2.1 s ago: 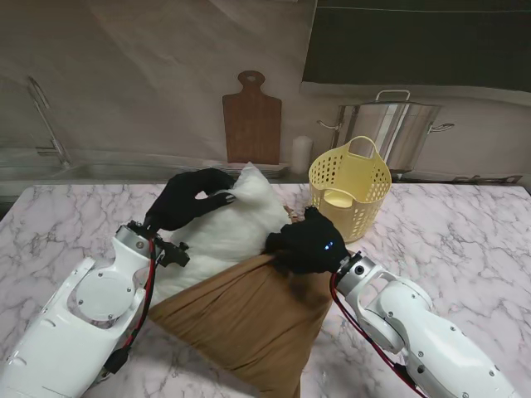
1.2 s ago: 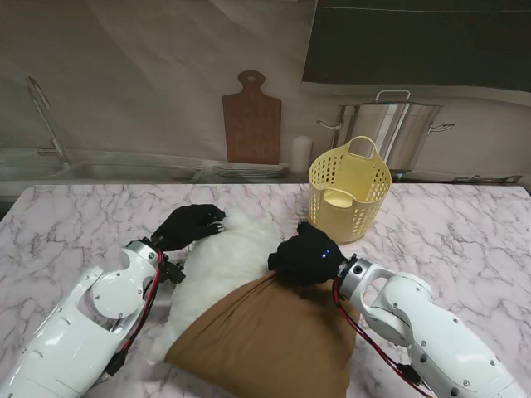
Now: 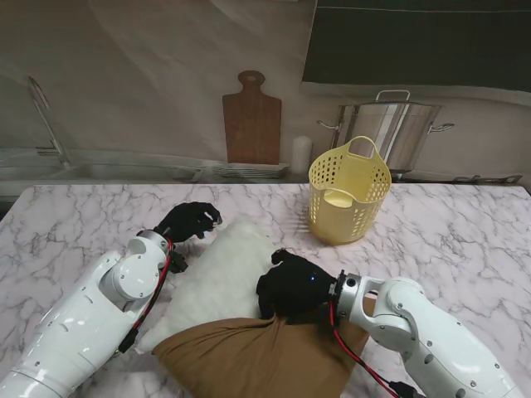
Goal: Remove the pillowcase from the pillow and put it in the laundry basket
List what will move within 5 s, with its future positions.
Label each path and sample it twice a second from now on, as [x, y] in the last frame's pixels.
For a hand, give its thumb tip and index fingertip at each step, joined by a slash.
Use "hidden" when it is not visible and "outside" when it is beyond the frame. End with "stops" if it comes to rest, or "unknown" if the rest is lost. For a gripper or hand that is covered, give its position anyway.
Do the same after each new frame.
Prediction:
white pillow: [253, 313] [272, 320] [278, 322] [278, 323] [277, 323] [280, 323] [284, 322] [285, 320] [285, 315] [289, 310] [291, 308]
brown pillowcase: [275, 347] [294, 338] [301, 333] [301, 334] [302, 336] [310, 334] [318, 332] [316, 330] [314, 329] [317, 327] [321, 326]
left robot hand: [213, 227]/[221, 221] [210, 228]/[217, 217] [228, 248]/[234, 234] [251, 279]/[259, 272] [256, 281]/[263, 273] [254, 279]/[262, 271] [246, 272]/[253, 264] [241, 255]/[249, 239] [250, 279]/[255, 267] [255, 301]/[264, 286] [253, 309]/[264, 290]
right robot hand: [274, 317]/[264, 313] [285, 300]/[274, 294] [284, 290]/[273, 284] [278, 294]/[266, 288] [269, 313]/[255, 307] [274, 330]/[267, 321] [274, 341]/[283, 322] [273, 327]/[257, 308] [274, 318]/[257, 284] [282, 316]/[279, 293] [288, 321]/[299, 306]

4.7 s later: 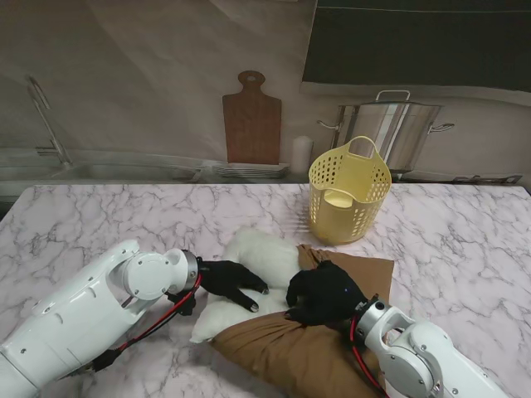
white pillow: [290, 308] [292, 308] [294, 304] [298, 300] [302, 296] [302, 294] [296, 296] [281, 297] [273, 296] [270, 296] [264, 298]
brown pillowcase: [319, 327] [323, 325] [326, 324] [329, 320] [334, 314] [335, 311] [327, 315] [307, 318] [299, 318] [294, 317] [286, 319]
left robot hand: [256, 309]/[267, 291] [250, 309]/[261, 290] [244, 306]/[256, 290] [236, 309]/[251, 291] [231, 313]/[247, 292] [220, 320]/[240, 291] [214, 302]/[230, 272] [244, 277]/[256, 245] [251, 301]/[265, 258] [251, 296]/[263, 264] [244, 292]/[260, 271]
right robot hand: [286, 315]/[290, 302] [294, 322]/[306, 306] [316, 312]/[325, 293] [321, 299]/[329, 268] [329, 287]/[344, 240] [332, 283]/[353, 234] [315, 285]/[321, 246] [286, 293]/[281, 255] [275, 304]/[275, 260] [281, 290]/[285, 250] [289, 274]/[297, 230]

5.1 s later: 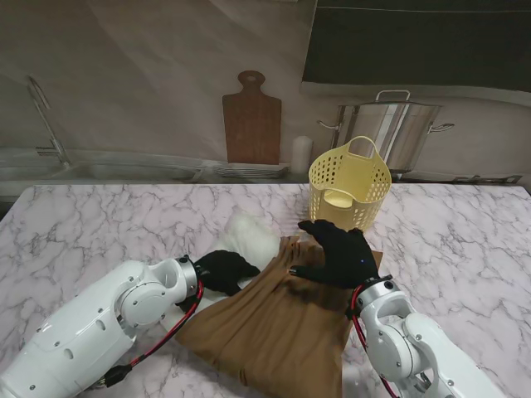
white pillow: [263, 298] [256, 303] [256, 305] [249, 285] [253, 287] [247, 291] [251, 290] [257, 292] [258, 283] [264, 280] [272, 278]
brown pillowcase: [284, 320] [275, 327] [275, 328] [271, 314] [280, 315] [273, 312] [277, 307] [282, 307] [288, 298] [295, 294] [302, 291]
left robot hand: [241, 292]/[260, 272] [237, 297]/[256, 279] [235, 296]/[254, 279] [224, 268]/[232, 249] [193, 233]/[198, 212] [206, 222]/[215, 172] [222, 232]/[245, 175] [238, 233]/[249, 207] [239, 216]/[248, 193] [237, 207]/[245, 187] [234, 200]/[241, 182]
right robot hand: [291, 270]/[300, 225] [290, 277]/[304, 239] [296, 288]/[300, 258] [293, 266]/[293, 242] [292, 264]/[289, 240] [278, 261]/[270, 238] [281, 253]/[272, 229] [284, 250]/[277, 228] [294, 256]/[290, 211] [317, 252]/[317, 212] [344, 246]/[348, 219]

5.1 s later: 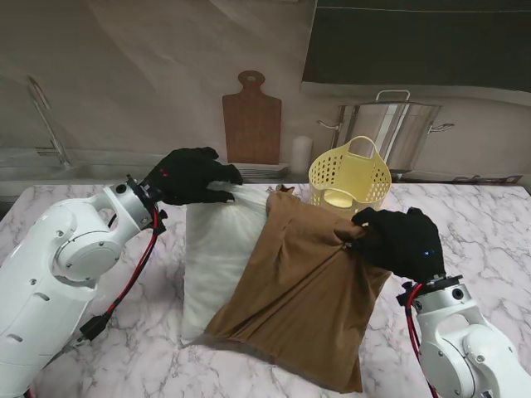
white pillow: [273, 278] [280, 279] [281, 281] [275, 283] [274, 286] [273, 289] [264, 279] [267, 283] [269, 283] [271, 282] [277, 289]
brown pillowcase: [304, 290] [305, 295] [299, 297] [292, 298] [290, 300] [289, 301] [285, 288] [293, 292] [296, 292] [300, 292] [306, 297]
left robot hand: [233, 199]/[241, 182] [231, 210]/[243, 170] [231, 226]/[251, 161] [231, 229]/[252, 168] [238, 232]/[258, 185] [248, 220]/[259, 198] [238, 204]/[247, 183] [235, 209]/[243, 191] [228, 205]/[235, 190] [221, 201]/[227, 190] [219, 205]/[225, 196]
right robot hand: [348, 245]/[353, 220] [345, 245]/[353, 221] [334, 245]/[342, 223] [321, 249]/[326, 229] [316, 249]/[321, 230] [316, 249]/[324, 223] [327, 257]/[335, 197] [352, 249]/[352, 230] [357, 247]/[355, 229] [361, 245]/[358, 229] [370, 248]/[368, 233]

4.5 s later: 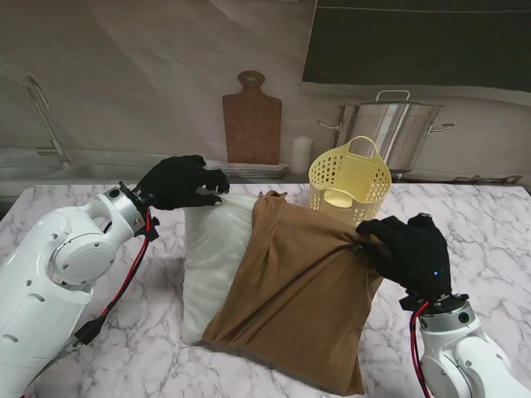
white pillow: [271, 282] [277, 289] [283, 296] [283, 299] [281, 300] [279, 300] [277, 298] [271, 289] [269, 286] [264, 284] [274, 272]
brown pillowcase: [300, 292] [306, 297] [312, 303] [311, 306] [306, 307] [301, 308] [298, 307] [295, 300] [298, 297] [291, 296] [300, 287]
left robot hand: [221, 201]/[227, 190] [219, 205]/[225, 196] [217, 209]/[224, 202] [222, 219]/[231, 200] [232, 233]/[245, 193] [242, 243]/[256, 193] [249, 240]/[262, 210] [251, 224]/[259, 203] [252, 223]/[261, 201] [248, 223]/[258, 201] [240, 212]/[253, 179]
right robot hand: [361, 245]/[358, 229] [371, 248]/[369, 233] [381, 251]/[380, 237] [376, 251]/[375, 237] [362, 249]/[361, 236] [351, 247]/[349, 235] [348, 245]/[345, 234] [338, 248]/[339, 224] [308, 265]/[321, 199] [282, 260]/[293, 212] [287, 243]/[295, 206]

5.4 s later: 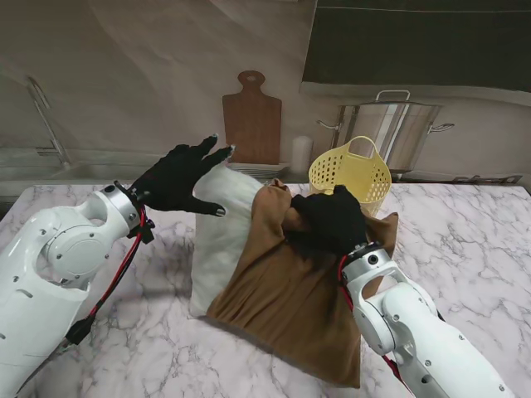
white pillow: [280, 265] [269, 265] [265, 267] [261, 269] [259, 270] [260, 269] [256, 271] [252, 268] stops
brown pillowcase: [304, 282] [294, 279] [292, 279] [290, 279] [290, 279] [292, 278] [288, 278] [283, 274] stops
left robot hand: [224, 212]/[233, 148] [236, 228]/[255, 167] [235, 226]/[250, 176] [234, 224]/[245, 186] [232, 221]/[240, 191] [227, 219]/[234, 189] [220, 221]/[222, 191] [216, 219]/[221, 189] [220, 220]/[228, 189] [219, 218]/[226, 188] [217, 216]/[221, 186]
right robot hand: [286, 234]/[293, 201] [270, 234]/[275, 201] [299, 237]/[302, 195] [329, 240]/[330, 189] [358, 240]/[357, 195] [388, 237]/[382, 222] [404, 251]/[402, 233] [393, 254]/[400, 223] [373, 247]/[382, 212] [377, 248]/[384, 223] [388, 259]/[392, 242]

